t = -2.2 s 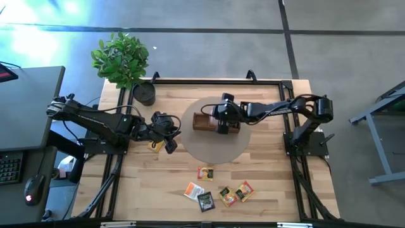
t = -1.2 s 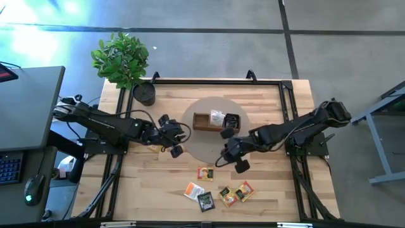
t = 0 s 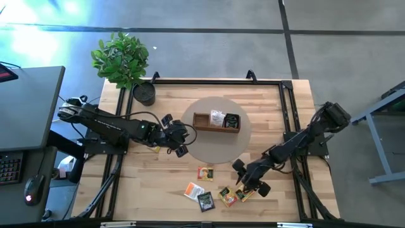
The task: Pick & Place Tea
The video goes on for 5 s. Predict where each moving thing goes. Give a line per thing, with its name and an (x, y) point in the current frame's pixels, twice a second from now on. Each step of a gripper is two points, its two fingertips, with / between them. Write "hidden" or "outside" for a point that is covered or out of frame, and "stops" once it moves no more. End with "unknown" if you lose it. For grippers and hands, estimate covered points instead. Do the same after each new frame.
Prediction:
yellow and red tea packet: (244, 191) (244, 191) (241, 191) (238, 180) (234, 170) (225, 157) (216, 144) (214, 143) (214, 143) hidden hidden
robot's right gripper: (243, 192)/(237, 186) (239, 192)/(233, 186) (237, 187)/(236, 186) (235, 180)/(235, 180) (232, 166)/(232, 166) (222, 147)/(222, 147) (216, 132)/(216, 132) (212, 148)/(209, 142) (212, 143)/(208, 137) (214, 146)/(212, 143) (213, 142)/(213, 142)

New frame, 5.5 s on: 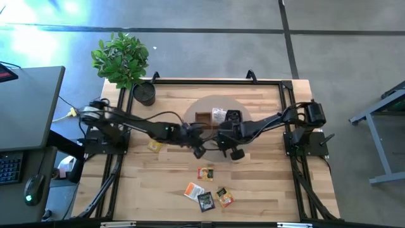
yellow and red tea packet: hidden hidden hidden (213, 134) (213, 134) (213, 134) (213, 134) (213, 134) hidden hidden (202, 114)
robot's left gripper: (203, 139)/(205, 142) (210, 140)/(212, 142) (210, 139)/(212, 141) (211, 136)/(213, 138) (209, 136)/(212, 137) (209, 138)/(211, 139) (210, 137)/(212, 138) (211, 138)/(211, 138) (219, 139)/(219, 139) (200, 120)/(200, 120) (195, 109)/(195, 109)
robot's right gripper: (226, 143)/(226, 143) (224, 143)/(224, 143) (225, 143)/(225, 143) (224, 144)/(224, 144) (222, 143)/(222, 143) (222, 143)/(222, 143) (221, 143)/(220, 143) (220, 143)/(220, 142) (230, 139)/(229, 136) (238, 139)/(237, 136) (237, 140)/(237, 137)

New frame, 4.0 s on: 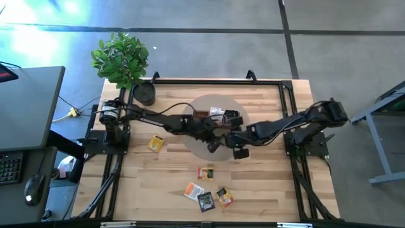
robot's left gripper: (219, 139)/(219, 139) (200, 120)/(200, 120) (195, 109)/(195, 109) (197, 113)/(197, 113) (199, 109)/(199, 110) (197, 109)/(198, 114) (178, 110)/(180, 116) (156, 128)/(160, 132) (152, 135)/(157, 138) (150, 141)/(154, 144) (151, 143)/(154, 145)
robot's right gripper: (230, 139)/(229, 136) (238, 139)/(237, 136) (237, 140)/(237, 137) (237, 140)/(237, 137) (235, 140)/(235, 137) (235, 140)/(234, 137) (227, 144)/(227, 141) (209, 149)/(208, 146) (204, 148)/(203, 146) stops

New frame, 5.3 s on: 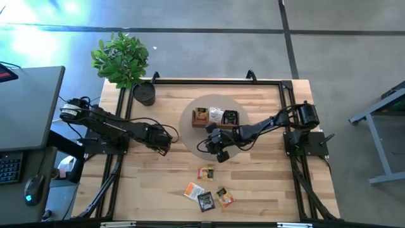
robot's left gripper: (155, 145)/(155, 145) (179, 147)/(179, 147) (179, 149)/(179, 151) (177, 146)/(179, 154) (180, 146)/(181, 155) (179, 143)/(180, 154) (179, 145)/(181, 158) (179, 147)/(182, 155) (184, 148)/(186, 152) (189, 139)/(189, 139) (194, 119)/(194, 119)
robot's right gripper: (206, 147)/(205, 144) (206, 147)/(205, 144) (205, 150)/(204, 147) (205, 150)/(204, 148) (205, 150)/(204, 148) (206, 151)/(204, 148) (206, 151)/(205, 148) (206, 151)/(205, 148) (206, 151)/(205, 148) (208, 142)/(207, 140) (224, 136)/(223, 133)

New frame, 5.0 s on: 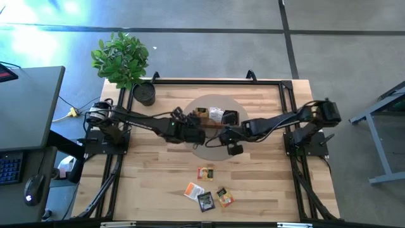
robot's left gripper: (194, 119)/(194, 119) (204, 109)/(204, 109) (201, 108)/(201, 108) (199, 109)/(200, 109) (201, 109)/(204, 110) (206, 106)/(210, 108) (176, 108)/(179, 111) (171, 115)/(174, 118) (166, 123)/(169, 125) stops
robot's right gripper: (224, 136)/(223, 133) (239, 141)/(239, 138) (242, 143)/(242, 141) (241, 144)/(240, 141) (240, 144)/(239, 141) (240, 144)/(239, 141) (220, 132)/(219, 129) (210, 129)/(210, 126) (201, 125)/(201, 123) (200, 125)/(199, 122) (199, 120)/(198, 118)

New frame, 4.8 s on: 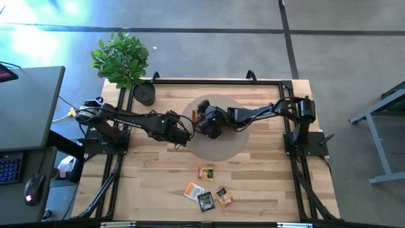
robot's right gripper: (198, 121)/(197, 118) (200, 121)/(200, 120) (201, 119)/(201, 119) (202, 117)/(202, 117) (204, 115)/(204, 115) (207, 111)/(204, 110) (209, 113)/(205, 109) (211, 114)/(211, 109) (210, 118)/(212, 114) (209, 120)/(210, 117) (209, 120)/(209, 118)

